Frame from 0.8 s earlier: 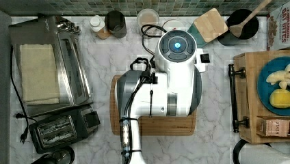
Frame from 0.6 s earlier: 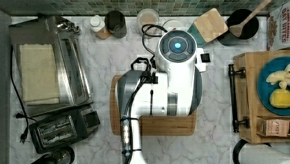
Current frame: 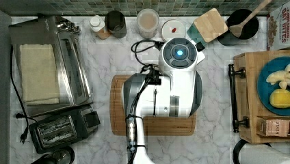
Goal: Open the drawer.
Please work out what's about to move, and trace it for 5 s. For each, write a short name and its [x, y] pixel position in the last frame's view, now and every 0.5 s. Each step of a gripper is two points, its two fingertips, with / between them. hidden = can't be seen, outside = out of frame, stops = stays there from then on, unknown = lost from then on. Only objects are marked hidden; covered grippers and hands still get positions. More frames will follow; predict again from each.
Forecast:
wooden drawer with black handle: [266, 97] [266, 97] [266, 97] [266, 97] [266, 97] [266, 97] [266, 97] [265, 97] [260, 98] [246, 98] [233, 99]
gripper: [182, 77]/[160, 73] [209, 82]/[187, 84] [243, 87]/[220, 86] [257, 89]/[234, 89] [249, 94]/[227, 94] [243, 97]/[222, 97] [239, 97]/[219, 97] [236, 98]/[217, 97] [229, 98]/[210, 98] [216, 98]/[197, 97] [192, 98]/[174, 97]

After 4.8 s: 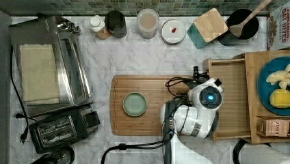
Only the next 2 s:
wooden drawer with black handle: [235, 99] [229, 99] [224, 99] stops
gripper: [201, 98]/[183, 96] [187, 99]/[169, 98] stops

